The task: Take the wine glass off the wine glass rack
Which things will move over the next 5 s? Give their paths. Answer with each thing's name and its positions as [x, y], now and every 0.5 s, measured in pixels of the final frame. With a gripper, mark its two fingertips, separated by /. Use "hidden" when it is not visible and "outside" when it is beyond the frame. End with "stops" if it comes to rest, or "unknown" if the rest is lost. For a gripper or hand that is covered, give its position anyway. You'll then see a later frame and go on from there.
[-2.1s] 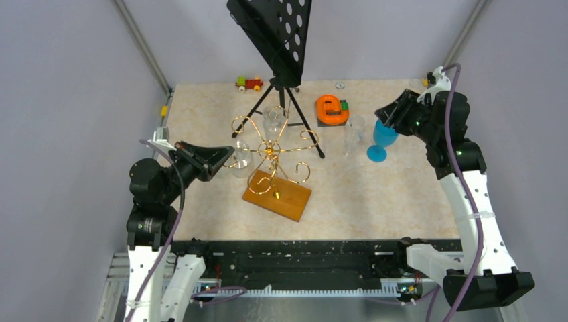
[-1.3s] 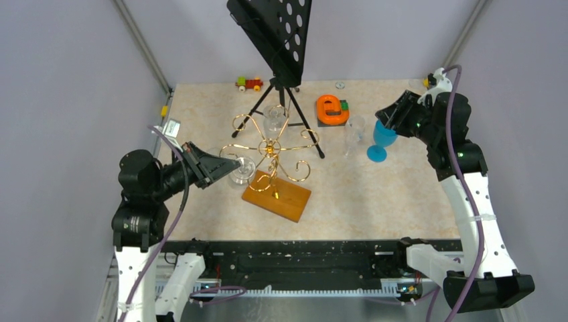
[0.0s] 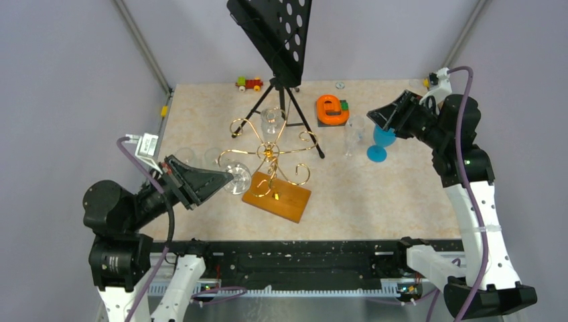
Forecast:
clear wine glass: [236, 178] [233, 168] [246, 132] [260, 129] [283, 127] [283, 130] [287, 134] [325, 112] hidden [413, 149] [412, 149]
robot's left gripper: [231, 172]/[231, 172] [225, 166]/[225, 166] [229, 124]/[229, 124] [245, 119]/[245, 119] [260, 117]/[260, 117] [254, 119]/[254, 119] [255, 119]/[241, 121] [224, 117]/[225, 125] [213, 120]/[228, 117] [222, 116]/[238, 112] [223, 117]/[241, 116]
robot's right gripper: [369, 113]/[382, 116] [365, 110]/[374, 114] [359, 112]/[362, 111] [326, 128]/[320, 119] [312, 136]/[301, 127] [304, 139]/[298, 135] [306, 144]/[305, 144] [327, 125]/[327, 124] [379, 100]/[380, 100] [417, 127]/[417, 127] [404, 144]/[405, 145]

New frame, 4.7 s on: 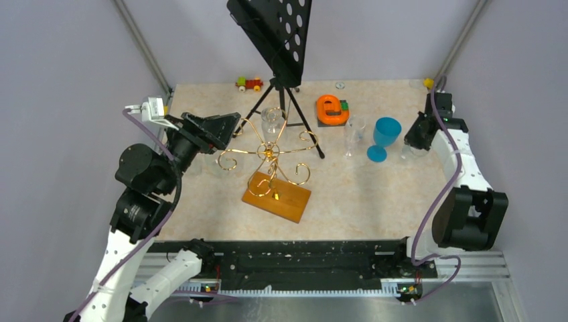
robot's left gripper: [222, 115]/[238, 113] [225, 118]/[242, 117] [227, 118]/[244, 117] [233, 117]/[251, 115] [251, 107]/[268, 103] [258, 107]/[274, 103] [267, 111]/[276, 109] [268, 113]/[275, 110] [267, 112]/[269, 111] stops
robot's right gripper: [408, 143]/[409, 143] [404, 146]/[404, 147] [402, 146]/[406, 148] [406, 139]/[412, 142] [411, 122]/[417, 126] [404, 127]/[410, 131] [401, 129]/[407, 133] [398, 127]/[403, 131] stops

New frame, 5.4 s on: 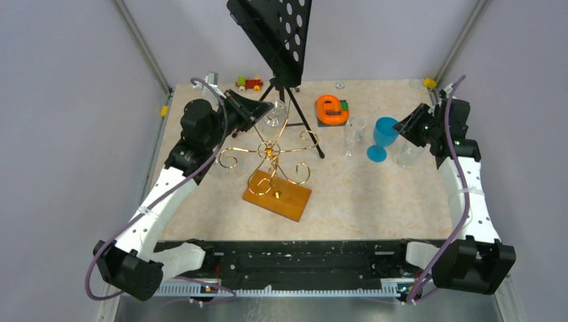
clear wine glass: [275, 114] [280, 113] [283, 111] [286, 108] [290, 109] [291, 114] [289, 117] [284, 119] [273, 117] [264, 107] [254, 94]
robot's left gripper: [272, 105]/[272, 104] [279, 106]/[279, 105] [276, 101]/[277, 100] [282, 97]/[283, 96] [286, 97]/[286, 97] [291, 102]/[291, 101] [287, 105]/[288, 104] [284, 107]/[284, 106] [272, 105]/[272, 104] [257, 93]/[257, 92] [246, 82]/[247, 81]

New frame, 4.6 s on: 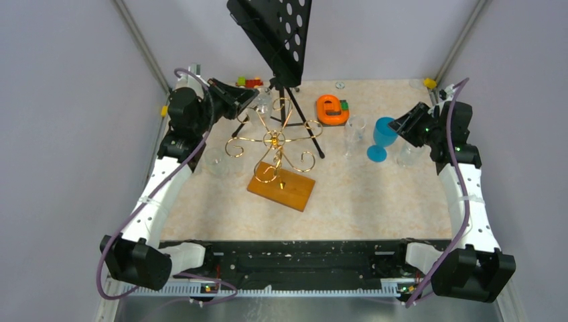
clear wine glass: [262, 104] [251, 93] [245, 91] [245, 98] [248, 103] [252, 108] [256, 111] [268, 116] [338, 101] hidden hidden
robot's left gripper: [256, 91]/[256, 90] [243, 80]/[243, 80] [232, 81]/[232, 80] [232, 86]/[232, 86] [229, 93]/[228, 93] [225, 97]/[224, 97] [222, 98]/[221, 98] [233, 100]/[216, 100] [226, 100]/[229, 103] [201, 112]/[218, 108] [200, 114]/[218, 110]
robot's right gripper: [390, 124]/[396, 129] [387, 123]/[397, 130] [379, 119]/[388, 126] [334, 125]/[338, 121] [297, 128]/[295, 121] [281, 133]/[271, 120] [272, 121]/[270, 119] [279, 128]/[278, 127] [342, 125]/[342, 124] [395, 113]/[396, 113] [411, 121]/[412, 121]

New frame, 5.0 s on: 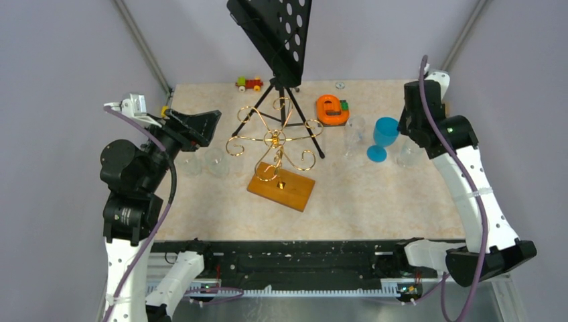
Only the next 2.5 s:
clear wine glass: hidden [382, 158] [356, 164] [354, 168] stops
robot's left gripper: [200, 114]/[218, 110] [203, 113]/[221, 110] [193, 121]/[213, 118] [155, 151]/[181, 140] [150, 170]/[181, 162] [150, 176]/[181, 168]
robot's right gripper: [409, 123]/[410, 123] [374, 158]/[375, 158] [349, 169]/[349, 169] [343, 167]/[351, 168] [355, 137]/[377, 139] [440, 139]/[466, 153]

